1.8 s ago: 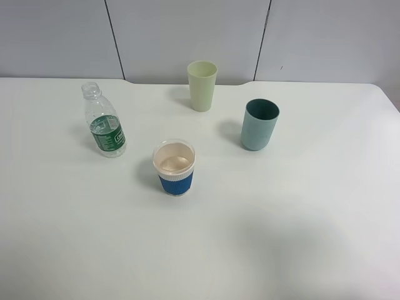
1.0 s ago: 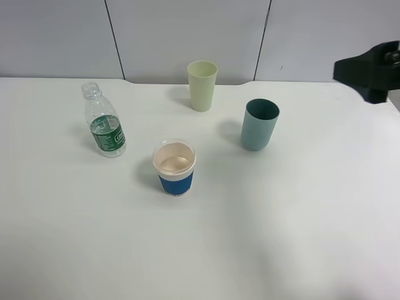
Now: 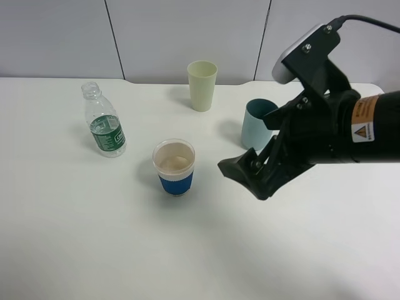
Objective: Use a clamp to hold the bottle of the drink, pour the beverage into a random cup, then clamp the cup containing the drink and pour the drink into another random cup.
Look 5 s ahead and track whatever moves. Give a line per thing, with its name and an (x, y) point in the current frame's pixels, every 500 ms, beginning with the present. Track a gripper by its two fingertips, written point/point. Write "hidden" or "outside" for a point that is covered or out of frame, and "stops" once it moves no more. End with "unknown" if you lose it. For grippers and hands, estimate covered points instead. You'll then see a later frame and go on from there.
black robot gripper: (219, 164)/(264, 119) (209, 199)/(248, 151) (191, 201)/(230, 157) (187, 207)/(224, 165) (179, 201)/(214, 161) (172, 194)/(209, 156) (168, 191)/(203, 153) (166, 195)/(198, 155) (164, 200)/(196, 160) (149, 190)/(186, 154) (146, 185)/(182, 157)

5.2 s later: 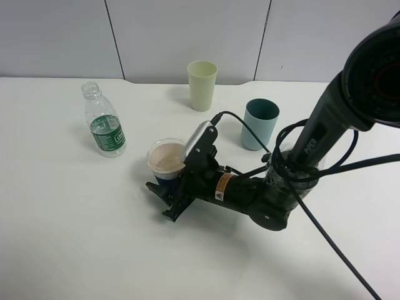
clear cup with blue sleeve: (171, 167) (169, 167) (165, 141) (190, 100) (236, 62) (285, 44) (315, 40) (292, 43) (263, 46) (237, 42) (232, 42)
black robot gripper: (146, 184)/(182, 159) (147, 182)/(182, 161) (141, 159)/(179, 135) (162, 118)/(204, 97) (203, 79)/(248, 61) (248, 59)/(294, 44) (280, 53)/(322, 40) (267, 55)/(301, 39) (245, 60)/(270, 36) (224, 56)/(243, 30) (220, 55)/(238, 28)

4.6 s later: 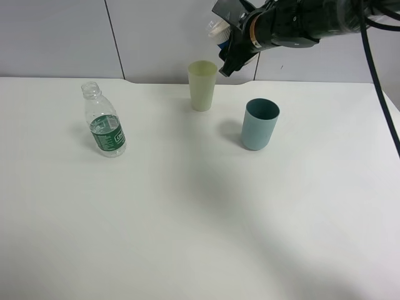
clear cup with blue sleeve: (232, 42) (232, 42) (233, 41) (232, 40) (233, 39) (234, 37) (235, 36) (235, 35) (235, 33) (236, 31) (237, 30)
black robot gripper: (219, 55)/(238, 29) (220, 56)/(237, 28) (221, 56)/(237, 28) (221, 58)/(234, 27) (224, 58)/(232, 25) (228, 57)/(231, 23) (230, 56)/(231, 21) (231, 55)/(231, 20) (232, 54)/(231, 18) (234, 52)/(231, 16) (235, 51)/(231, 15)

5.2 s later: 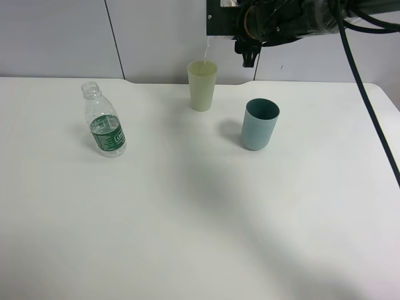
clear cup with blue sleeve: (237, 30) (239, 28) (240, 28) (241, 28) (241, 28) (242, 28) (234, 35) (229, 18) (203, 2) (167, 21) (163, 67)
black robot gripper: (236, 51)/(231, 15) (239, 48)/(232, 13) (242, 48)/(230, 14) (244, 48)/(229, 14) (246, 48)/(227, 16) (248, 49)/(226, 18) (226, 56)/(231, 20) (201, 37)/(232, 11) (168, 3)/(212, 0) (135, 23)/(183, 13) (137, 78)/(180, 61)

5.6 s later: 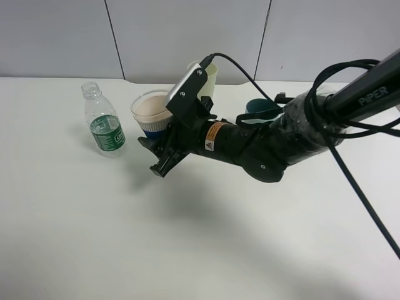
clear cup with blue sleeve: (157, 120) (166, 135) (176, 140) (178, 140) (181, 141) (183, 141) (188, 143) stops
black robot gripper: (138, 139)/(176, 115) (146, 148)/(182, 128) (155, 150)/(190, 131) (154, 147)/(194, 127) (153, 144)/(198, 122) (151, 139)/(201, 115) (149, 124)/(201, 97) (154, 90)/(205, 61) (203, 40)/(250, 16) (298, 13)/(346, 3) outside

